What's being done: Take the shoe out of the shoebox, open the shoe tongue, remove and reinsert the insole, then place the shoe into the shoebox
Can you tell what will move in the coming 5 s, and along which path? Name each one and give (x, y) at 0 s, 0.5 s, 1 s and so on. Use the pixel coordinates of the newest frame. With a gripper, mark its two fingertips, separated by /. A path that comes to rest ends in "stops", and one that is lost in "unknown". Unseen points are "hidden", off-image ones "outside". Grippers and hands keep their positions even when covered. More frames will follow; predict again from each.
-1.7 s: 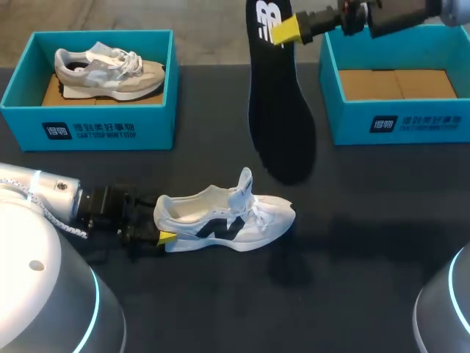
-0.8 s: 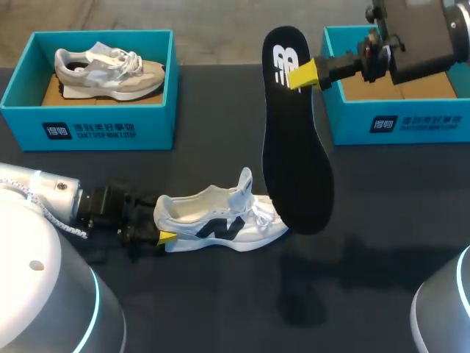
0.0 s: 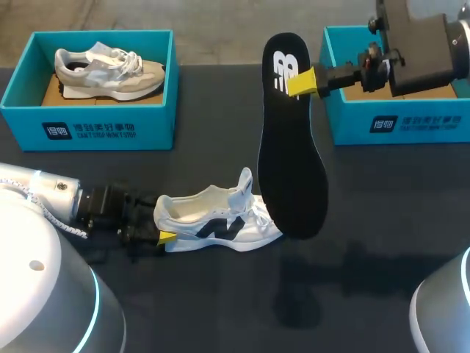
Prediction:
robot's left gripper: (177, 211)/(175, 235) (178, 209)/(175, 238) (170, 206)/(165, 237) (162, 201)/(153, 230) (164, 195)/(154, 225) (165, 191)/(158, 221) (168, 187)/(162, 218) (169, 182)/(165, 213) (175, 181)/(172, 211) (176, 180)/(173, 210) (184, 175)/(184, 207)

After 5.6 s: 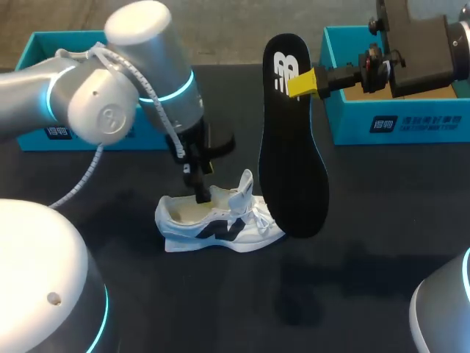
white sneaker with black logo: (225, 220) (225, 220) (225, 218) (219, 212) (217, 200) (217, 193) (220, 199) (231, 207) (236, 218) (234, 226) (234, 231)
robot's left gripper: (209, 175)/(210, 204) (219, 187)/(221, 209) (218, 203)/(218, 205) (215, 195)/(215, 196) (219, 180)/(218, 181) (221, 174)/(219, 174) (222, 181)/(221, 181) (238, 192)/(236, 192) (246, 206)/(244, 206) (246, 214)/(244, 214) (254, 219)/(239, 217)

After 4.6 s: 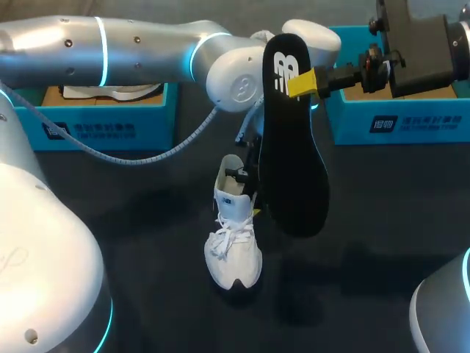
black and blue insole: (292, 141) (292, 141) (292, 141) (292, 141) (302, 124) (305, 103) (304, 90) (301, 81) (292, 75) (283, 69) (269, 75)
robot's left gripper: (246, 216)/(244, 216) (260, 217)/(239, 215) (272, 180)/(233, 184) (266, 145)/(225, 155) (254, 123)/(215, 139) (237, 106)/(202, 128) (225, 102)/(197, 128) (220, 79)/(198, 111) (216, 59)/(206, 94) (221, 53)/(218, 88) (227, 52)/(229, 87)
robot's right gripper: (289, 91)/(289, 91) (289, 91)/(289, 91) (289, 91)/(289, 91) (289, 91)/(289, 91) (304, 71)/(304, 71) (306, 46)/(306, 47) (301, 34)/(301, 35) (303, 26)/(303, 27) (308, 9)/(308, 10) (284, 15)/(284, 17) (262, 33)/(262, 34)

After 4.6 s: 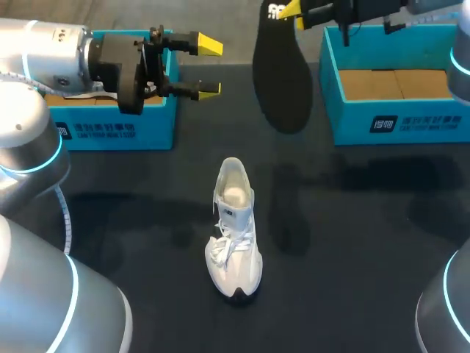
black and blue insole: (281, 68) (267, 76) (252, 85) (240, 92) (240, 91) (238, 87) (231, 86) (225, 80) (223, 78) (222, 73) (221, 66)
robot's left gripper: (222, 52)/(220, 87) (229, 53)/(231, 88) (230, 55)/(234, 90) (232, 65)/(235, 89) (235, 72)/(237, 81) (237, 75)/(238, 78) (229, 74)/(230, 77) (223, 68)/(224, 71) (222, 65)/(223, 68) (223, 63)/(223, 65) (221, 55)/(222, 58)
robot's right gripper: (277, 19)/(278, 21) (259, 36)/(259, 37) (245, 44)/(246, 45) (241, 47)/(241, 49) (239, 48)/(240, 49) (238, 44)/(240, 54) (248, 26)/(256, 71) (269, 14)/(274, 58) (288, 24)/(290, 68) stops

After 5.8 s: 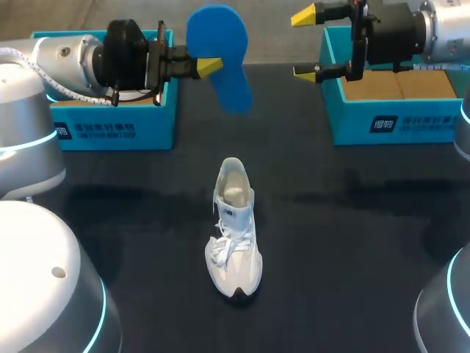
black and blue insole: (221, 55) (222, 56) (223, 64) (224, 73) (225, 79) (227, 82) (228, 86) stops
robot's left gripper: (221, 56)/(221, 59) (222, 57)/(221, 58) (222, 58)/(221, 58) (223, 59)/(222, 58) (223, 63)/(222, 61) (226, 66)/(225, 64) (227, 70)/(227, 67) stops
robot's right gripper: (291, 25)/(294, 69) (291, 25)/(294, 69) (291, 25)/(294, 69) (291, 25)/(294, 69) (291, 25)/(293, 69) (269, 19)/(286, 59) (245, 6)/(276, 40) (228, 9)/(272, 35) (213, 17)/(266, 35) (208, 26)/(266, 33) (203, 29)/(260, 30)

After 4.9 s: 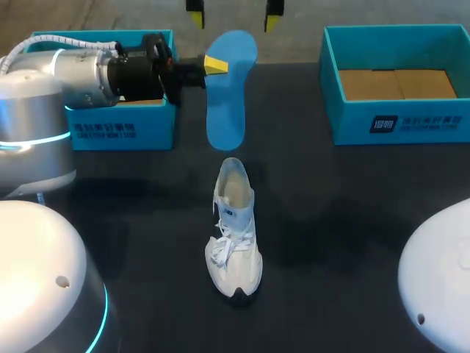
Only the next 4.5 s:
black and blue insole: (229, 88) (229, 89) (229, 89) (229, 89) (229, 89) (229, 89) (229, 89) (229, 89) (227, 83) (227, 73)
robot's right gripper: (204, 28)/(262, 30) (194, 25)/(252, 28) (217, 28)/(272, 39) (243, 27)/(293, 47) (259, 39)/(301, 63) (270, 50)/(299, 81) (281, 58)/(293, 93) (287, 66)/(291, 102) stops

